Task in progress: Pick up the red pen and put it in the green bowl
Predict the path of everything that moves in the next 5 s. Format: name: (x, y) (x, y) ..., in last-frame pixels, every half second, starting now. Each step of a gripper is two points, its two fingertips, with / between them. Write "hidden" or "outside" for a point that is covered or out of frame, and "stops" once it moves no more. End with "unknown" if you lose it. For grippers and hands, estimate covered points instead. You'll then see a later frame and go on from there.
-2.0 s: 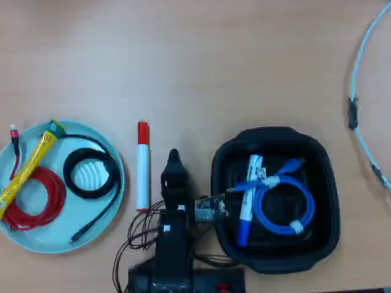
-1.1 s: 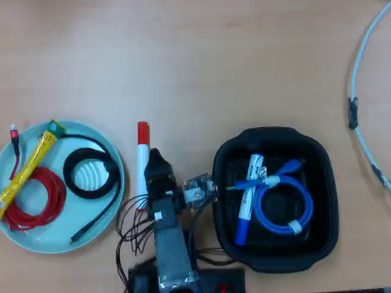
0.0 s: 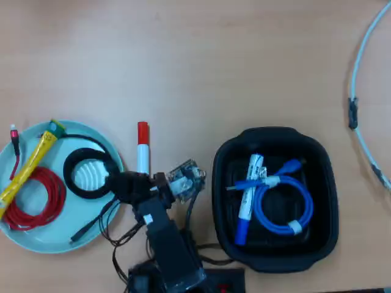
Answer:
gripper: (105, 181)/(145, 185) (119, 208)/(154, 193) (118, 190)/(154, 178) (110, 177)/(146, 175) (117, 177)/(152, 176) (118, 179)/(153, 178) (113, 183)/(148, 180) (120, 175)/(156, 175) (121, 177)/(156, 177) (116, 174)/(151, 173) (121, 170)/(137, 172)

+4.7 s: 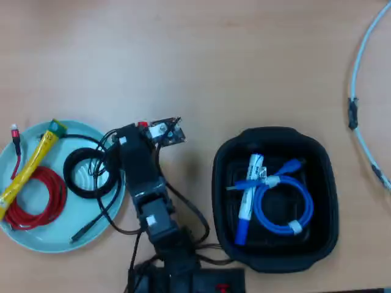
white pen with red cap: (143, 166) (143, 166) (143, 166) (143, 166) (142, 166) (137, 168) (139, 172) (140, 173) (126, 171) (89, 175) (61, 177)
gripper: (112, 170)/(145, 171) (121, 170)/(137, 171) (134, 167)/(150, 169) (131, 174)/(147, 175) (133, 179)/(148, 179) (140, 182)/(147, 186) (136, 188)/(144, 191) (134, 186)/(143, 188) (126, 179)/(134, 184) (84, 175)/(94, 181) (55, 179)/(64, 183)

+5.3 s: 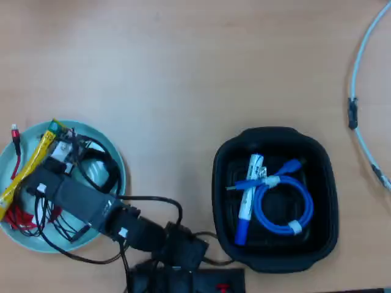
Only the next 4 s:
white pen with red cap: (57, 176) (55, 177) (56, 180) (58, 184) (60, 188) stops
gripper: (46, 183)/(56, 187) (46, 186)/(56, 190) (40, 184)/(59, 192) (54, 187)/(79, 198) (90, 158)/(112, 176) (143, 149)/(155, 172) (163, 168)/(167, 193) (168, 176)/(168, 201) (168, 182)/(168, 207)

